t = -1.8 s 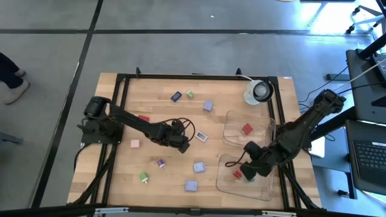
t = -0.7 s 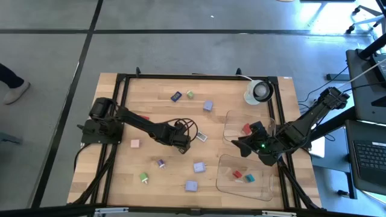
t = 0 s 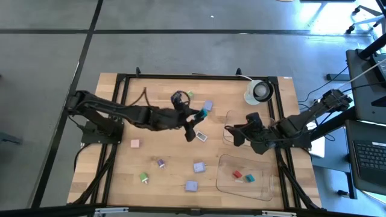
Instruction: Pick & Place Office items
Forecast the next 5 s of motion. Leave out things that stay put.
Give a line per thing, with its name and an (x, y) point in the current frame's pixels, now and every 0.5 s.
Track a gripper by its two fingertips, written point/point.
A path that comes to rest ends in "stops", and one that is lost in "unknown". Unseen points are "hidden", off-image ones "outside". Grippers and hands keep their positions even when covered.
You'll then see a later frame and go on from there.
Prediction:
teal charger: (203, 113) (207, 110) (206, 109) (203, 110) (200, 111) (204, 121) hidden hidden hidden (214, 136) (229, 175)
robot's left gripper: (201, 112)/(204, 118) (206, 109)/(208, 116) (205, 109)/(206, 115) (198, 107)/(201, 113) (199, 112)/(202, 117) (201, 120)/(204, 126) (201, 121)/(203, 127) (201, 121)/(203, 127) (201, 120)/(204, 129) (195, 116)/(200, 126) (189, 114)/(193, 124)
robot's right gripper: (228, 129)/(234, 126) (227, 120)/(234, 118) (227, 116)/(234, 115) (223, 118)/(230, 117) (213, 122)/(219, 120) (208, 123)/(215, 122) (201, 123)/(207, 123) (203, 123)/(204, 123) (204, 124)/(205, 123) (215, 132)/(217, 131) (231, 173)/(232, 172)

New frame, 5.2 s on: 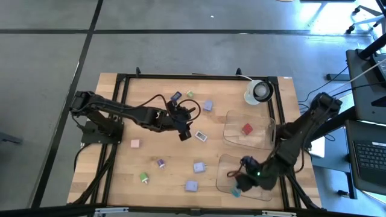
teal charger: (236, 191) (236, 192) hidden hidden hidden hidden (242, 179) stops
clear plastic tray: (245, 177) (247, 167) stops
small red charger: (237, 175) (238, 165) stops
robot's left gripper: (188, 112)/(192, 121) (187, 107)/(192, 116) (188, 106)/(193, 115) (187, 105)/(192, 114) (187, 104)/(192, 112) (174, 111)/(177, 120) (143, 116)/(147, 123) (143, 113)/(143, 121) (147, 116)/(146, 124) (146, 121)/(146, 124) (168, 122)/(169, 123)
robot's right gripper: (238, 188)/(240, 187) (238, 188)/(240, 187) (238, 167)/(240, 167) (243, 173)/(245, 172) (243, 176)/(248, 173) (241, 172)/(246, 169) (237, 166)/(242, 164) (235, 163)/(239, 161) stops

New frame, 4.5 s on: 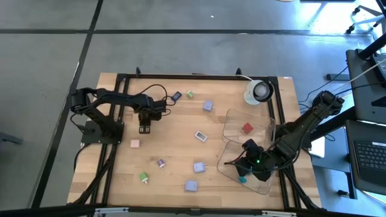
large red charger: hidden hidden (195, 118) (194, 116) (191, 113) (190, 111) (192, 113) (192, 114) (194, 115) stops
robot's left gripper: (146, 121)/(146, 124) (168, 122)/(169, 123) (197, 119)/(197, 121) (202, 118)/(202, 121) (196, 112)/(195, 114) (195, 110)/(194, 112) (197, 111)/(197, 114) (197, 111)/(197, 114) (199, 115)/(199, 118) stops
robot's right gripper: (235, 164)/(239, 161) (233, 162)/(237, 160) (225, 142)/(230, 140) (219, 130)/(223, 128) (208, 127)/(210, 121) (204, 121)/(207, 115) (199, 123)/(201, 111) (195, 123)/(196, 112) (194, 120)/(195, 110) (194, 126)/(194, 116) (194, 124)/(194, 117)

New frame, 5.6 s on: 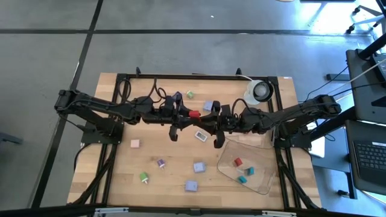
teal charger: (242, 179) (242, 179) (242, 179) (242, 179) hidden hidden hidden (247, 189) stops
large red charger: (195, 116) (200, 117) (216, 147) (228, 169) (232, 178) (235, 184) (237, 186) (238, 188) stops
clear plastic tray: (247, 167) (247, 167) (247, 167) (247, 168) (246, 172) (246, 174) stops
small red charger: (238, 162) (238, 162) hidden hidden hidden hidden hidden (236, 172) hidden hidden hidden
robot's left gripper: (201, 115)/(200, 119) (197, 112)/(196, 122) (190, 116)/(190, 125) (188, 112)/(190, 121) (187, 113)/(189, 122) (187, 113)/(189, 122) (187, 113)/(189, 122) (181, 117)/(183, 126) (146, 134)/(148, 142) (132, 137)/(134, 147) (135, 138)/(137, 148)
robot's right gripper: (194, 122)/(195, 119) (200, 121)/(201, 119) (222, 155)/(223, 154) (228, 174)/(229, 172) (232, 181)/(233, 179) (240, 191)/(241, 189) (239, 191)/(241, 187) (237, 188)/(239, 183) (232, 176)/(233, 172) (228, 170)/(229, 165) (225, 166)/(226, 160)

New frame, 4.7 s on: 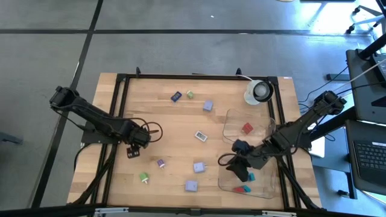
pink charger: hidden hidden hidden (174, 123) (188, 107) (188, 107) (189, 110) (193, 112) (195, 110) stops
robot's left gripper: (132, 138)/(134, 148) (134, 139)/(136, 148) (145, 139)/(147, 145) (177, 118)/(180, 126) (189, 103)/(191, 113) (188, 102)/(191, 111) (188, 105)/(190, 115) (196, 107)/(199, 117) (196, 106)/(199, 117) (198, 101)/(201, 111) (197, 102)/(200, 112)
robot's right gripper: (227, 168)/(228, 163) (224, 164)/(226, 159) (221, 158)/(223, 153) (215, 137)/(219, 133) (214, 130)/(218, 127) (206, 120)/(209, 116) (200, 117)/(200, 113) (199, 114)/(197, 111) (199, 115)/(197, 110) (198, 111)/(198, 108) (198, 111)/(198, 109)

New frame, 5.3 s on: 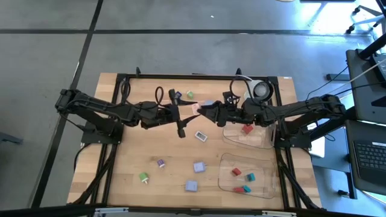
pink charger: (197, 108) (197, 108) (200, 104) (203, 100) (220, 90) hidden hidden hidden hidden hidden (235, 134)
robot's left gripper: (198, 103)/(200, 113) (198, 103)/(200, 113) (198, 103)/(200, 114) (191, 97)/(197, 109) (185, 102)/(192, 113) (188, 107)/(194, 120) (192, 115)/(195, 128) stops
robot's right gripper: (198, 110)/(198, 107) (198, 110)/(198, 108) (198, 110)/(198, 108) (199, 104)/(200, 103) (220, 86)/(222, 84) (233, 115)/(238, 114) (237, 126)/(243, 123) (235, 132)/(242, 129) (231, 134)/(238, 130) (231, 134)/(240, 130) (215, 124)/(221, 121)

